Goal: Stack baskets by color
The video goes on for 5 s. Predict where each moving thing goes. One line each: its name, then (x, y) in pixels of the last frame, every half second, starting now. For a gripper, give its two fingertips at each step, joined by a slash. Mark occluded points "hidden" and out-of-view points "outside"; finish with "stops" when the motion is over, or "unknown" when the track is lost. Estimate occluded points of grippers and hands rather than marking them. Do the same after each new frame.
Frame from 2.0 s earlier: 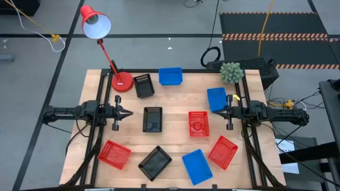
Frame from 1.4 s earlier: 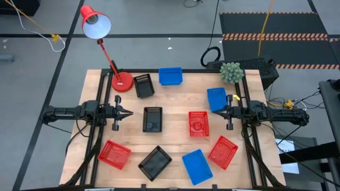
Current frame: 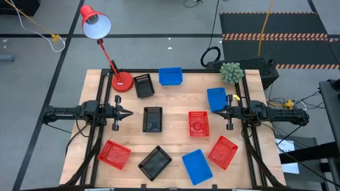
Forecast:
robot's left gripper: (133, 113)/(133, 114) (133, 113)/(133, 114) (133, 113)/(133, 114) (133, 113)/(133, 114) (133, 113)/(133, 114) (133, 113)/(133, 114) (133, 112)/(132, 113) (130, 108)/(130, 108) (134, 99)/(134, 99) (152, 110)/(152, 110) (161, 114)/(161, 115)
robot's right gripper: (212, 113)/(212, 113) (212, 113)/(212, 113) (212, 113)/(212, 113) (216, 111)/(216, 111) (220, 102)/(220, 102) (223, 94)/(223, 94) (220, 94)/(220, 94) (219, 94)/(219, 94) (217, 95)/(217, 95) (211, 103)/(211, 103) (213, 111)/(213, 110)

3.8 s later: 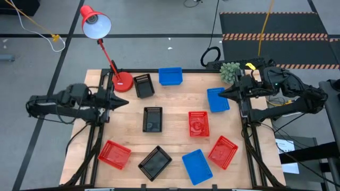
blue plastic basket: (218, 100) (218, 100) (218, 100) (218, 100) (218, 99) (217, 99) (218, 98) (218, 98) (215, 96) (209, 95) (202, 94)
robot's left gripper: (130, 102)/(130, 102) (145, 105)/(145, 105) (159, 115)/(159, 115) (160, 114)/(160, 115) (160, 114)/(160, 115) (160, 114)/(160, 115) (160, 114)/(160, 115) (161, 114)/(160, 115) (161, 113)/(161, 114) (164, 101)/(164, 105) (171, 94)/(171, 102)
robot's right gripper: (218, 94)/(218, 94) (214, 98)/(214, 98) (212, 108)/(212, 108) (213, 113)/(214, 109) (215, 113)/(215, 108) (214, 111)/(214, 108) (214, 109)/(214, 109) (212, 110)/(211, 107) (209, 105)/(209, 105) (203, 96)/(203, 96) (200, 94)/(200, 94)

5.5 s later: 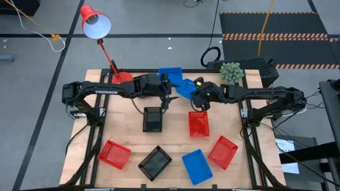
blue plastic basket: (188, 90) (185, 88) (185, 89) (184, 90) (181, 84) (177, 74) (174, 67) (173, 68) (173, 70) (172, 72) (174, 74)
robot's left gripper: (179, 87)/(179, 97) (182, 89)/(181, 98) (180, 87)/(179, 95) (179, 94)/(179, 94) (178, 91)/(178, 92) (176, 80)/(176, 80) (173, 72)/(173, 72) (174, 70)/(174, 71) (174, 76)/(174, 76) (175, 77)/(175, 78) (176, 79)/(176, 79)
robot's right gripper: (190, 92)/(190, 92) (187, 92)/(187, 92) (186, 94)/(186, 94) (186, 94)/(186, 94) (185, 96)/(185, 92) (195, 86)/(196, 78) (208, 76)/(211, 69) stops

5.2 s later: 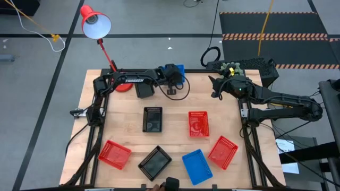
red plastic basket: (223, 152) (223, 152) (223, 152) (223, 152) (223, 152) (223, 152) (223, 152) (223, 152) (225, 151) (225, 154) (215, 141)
robot's left gripper: (176, 78)/(176, 80) (176, 74)/(177, 79) (163, 84)/(164, 87) (158, 91)/(158, 93) (159, 100)/(159, 102) (158, 100)/(159, 102) (158, 100)/(158, 103) (158, 100)/(158, 103) (158, 100)/(158, 103) (158, 101)/(159, 103) (160, 102)/(160, 104)
robot's right gripper: (209, 75)/(212, 69) (208, 76)/(211, 69) (202, 86)/(204, 79) (199, 120)/(199, 112) (220, 151)/(218, 143) (230, 165)/(227, 157) (233, 163)/(230, 158) (231, 163)/(228, 158) (230, 161)/(230, 161) (233, 162)/(233, 162) (224, 144)/(224, 144)

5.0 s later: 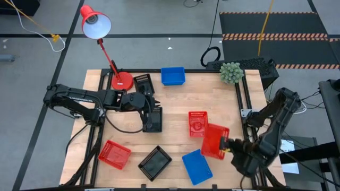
red plastic basket: (215, 141) (209, 134) (203, 126) (200, 122) stops
robot's left gripper: (160, 102)/(160, 104) (160, 102)/(160, 104) (161, 101)/(161, 103) (161, 100)/(161, 103) (161, 100)/(162, 102) (161, 100)/(162, 102) (161, 100)/(162, 102) (161, 100)/(162, 102) (159, 104)/(159, 107) (150, 113)/(151, 115) (148, 104)/(149, 108)
robot's right gripper: (224, 144)/(224, 144) (215, 126)/(215, 126) (207, 124)/(207, 124) (207, 123)/(207, 123) (208, 124)/(208, 124) (207, 124)/(205, 124) (206, 124)/(205, 123) (207, 122)/(205, 121) (202, 119)/(201, 117) stops

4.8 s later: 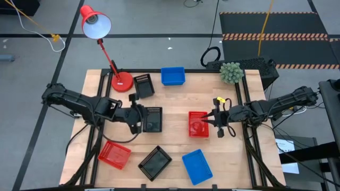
black plastic basket: (144, 86) (144, 86) (144, 86) (144, 86) (144, 86) (144, 86) (144, 86) (145, 85) (148, 87) (152, 101) (155, 116)
robot's left gripper: (149, 110)/(149, 113) (147, 96)/(148, 100) (143, 92)/(144, 96) (138, 94)/(137, 97) (139, 92)/(137, 95) (138, 91)/(136, 93) (140, 91)/(138, 93) (141, 90)/(140, 90) (145, 93)/(144, 94) (147, 109)/(147, 109) (146, 122)/(146, 122)

